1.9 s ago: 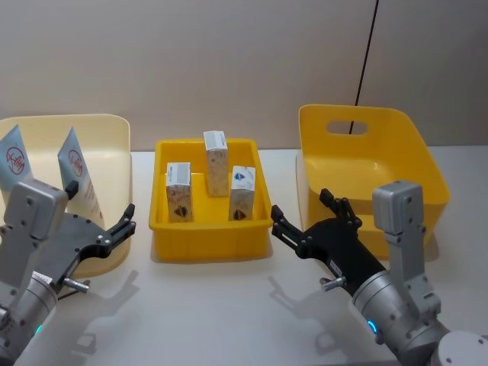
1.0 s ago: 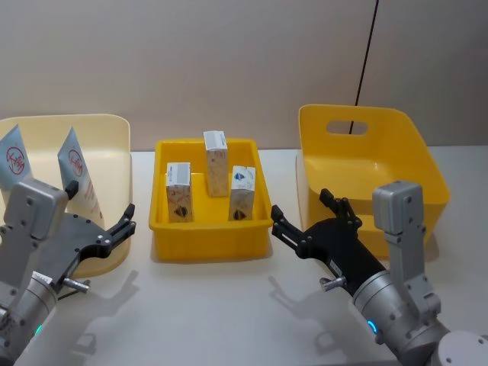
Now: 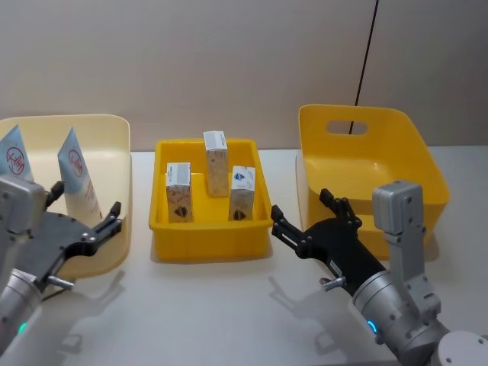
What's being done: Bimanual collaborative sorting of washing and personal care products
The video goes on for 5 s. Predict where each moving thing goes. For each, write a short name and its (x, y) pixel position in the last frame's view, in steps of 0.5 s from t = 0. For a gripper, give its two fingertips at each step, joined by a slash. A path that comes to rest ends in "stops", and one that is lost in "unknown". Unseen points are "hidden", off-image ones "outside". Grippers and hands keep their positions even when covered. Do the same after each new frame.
blue and white cleanser tube: (79, 181) (79, 181) (79, 181) (79, 181) (78, 182) (80, 182) (86, 181) (84, 168) (93, 146) (122, 134) (156, 138)
left gripper: (61, 185)/(117, 205) (35, 186)/(91, 200) (36, 187)/(89, 197) (46, 181)/(97, 189) (55, 176)/(103, 180) (68, 171)/(103, 174) (79, 168)/(98, 171) (79, 154)/(96, 156) (89, 131)/(105, 134) (120, 121)/(135, 125) (156, 125)/(170, 130)

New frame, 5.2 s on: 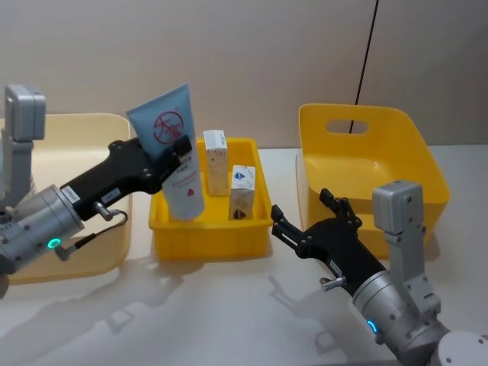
blue and white cleanser tube: (172, 149) (187, 158) (191, 160) (190, 161) (189, 162) (188, 162) (188, 161) (189, 163) (191, 161) (216, 149) (269, 132)
left gripper: (173, 136)/(188, 141) (188, 145)/(203, 151) (192, 147)/(206, 153) (191, 148)/(205, 154) (190, 149)/(204, 155) (190, 149)/(204, 155) (190, 149)/(204, 154) (189, 146)/(207, 157) (182, 137)/(214, 161) (182, 136)/(216, 164) (183, 136)/(217, 164)
right gripper: (275, 208)/(324, 192) (273, 209)/(321, 192) (258, 212)/(303, 188) (224, 209)/(267, 181) (190, 205)/(232, 174) (164, 200)/(206, 172) (158, 196)/(195, 172) (161, 194)/(191, 173) (165, 192)/(194, 172) (190, 180)/(219, 160) (240, 159)/(270, 143)

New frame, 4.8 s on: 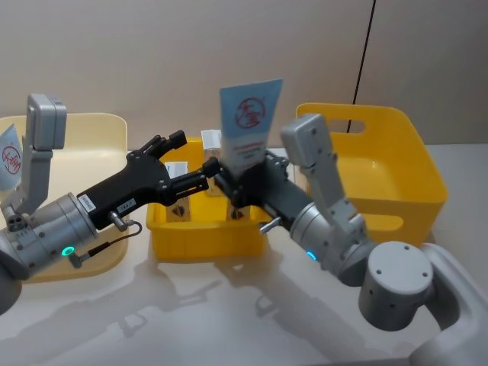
blue and white cleanser tube: (247, 135) (301, 127) (356, 119) (410, 111) (404, 123) (398, 135) (380, 169) (360, 186) (355, 189) stops
right gripper: (219, 165)/(249, 146) (271, 151)/(302, 138) (324, 138)/(355, 130) (377, 125)/(408, 123) (373, 138)/(403, 135) (368, 151)/(398, 147) (357, 156)/(404, 151) (349, 157)/(407, 149) (348, 155)/(407, 148) (347, 130)/(406, 122) (341, 110)/(399, 102)

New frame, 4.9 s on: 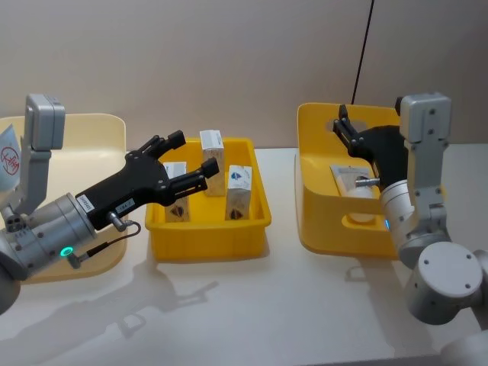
left gripper: (181, 136)/(214, 164) (177, 141)/(212, 169) (156, 156)/(196, 182) (133, 171)/(179, 196) (103, 179)/(154, 203) (81, 183)/(137, 206) (75, 184)/(132, 207) stops
right gripper: (343, 108)/(401, 101) (335, 115)/(391, 107) (303, 165)/(355, 153) (276, 206)/(326, 190) (273, 210)/(322, 193) (259, 213)/(307, 194) (239, 211)/(287, 192) (226, 207)/(274, 194) (213, 202)/(261, 191) (210, 194)/(258, 184) (212, 187)/(260, 178)

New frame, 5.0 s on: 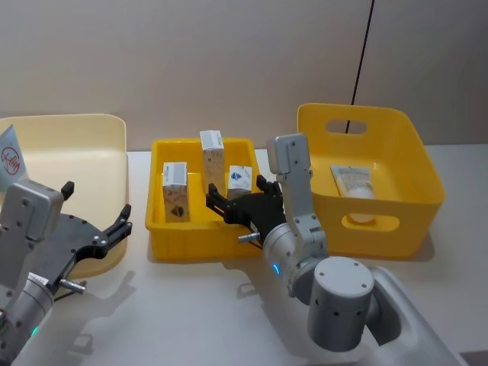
small carton with blue logo: (242, 194) (242, 194) (239, 193) (237, 185) (244, 150) (287, 101) (340, 88) (363, 113) (363, 144) (355, 158) (343, 187)
right gripper: (212, 187)/(260, 178) (218, 184)/(256, 178) (222, 179)/(253, 174) (226, 169)/(252, 164) (234, 133)/(261, 130) (280, 84)/(309, 81) (335, 68)/(365, 68) (358, 90)/(387, 92) (355, 119)/(384, 120) (346, 135)/(373, 135) (333, 145)/(364, 145)

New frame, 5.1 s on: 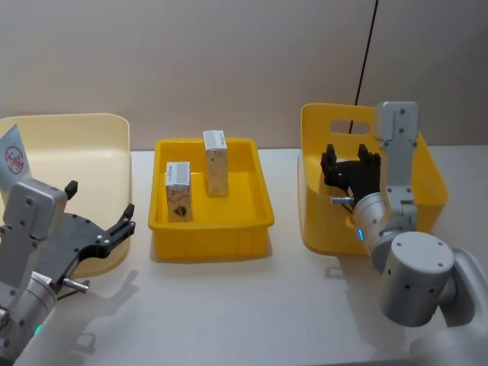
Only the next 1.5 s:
small carton with blue logo: (341, 194) (328, 194) stops
right gripper: (330, 147)/(362, 147) (317, 150)/(364, 150) (308, 137)/(359, 136) (304, 127)/(355, 126)

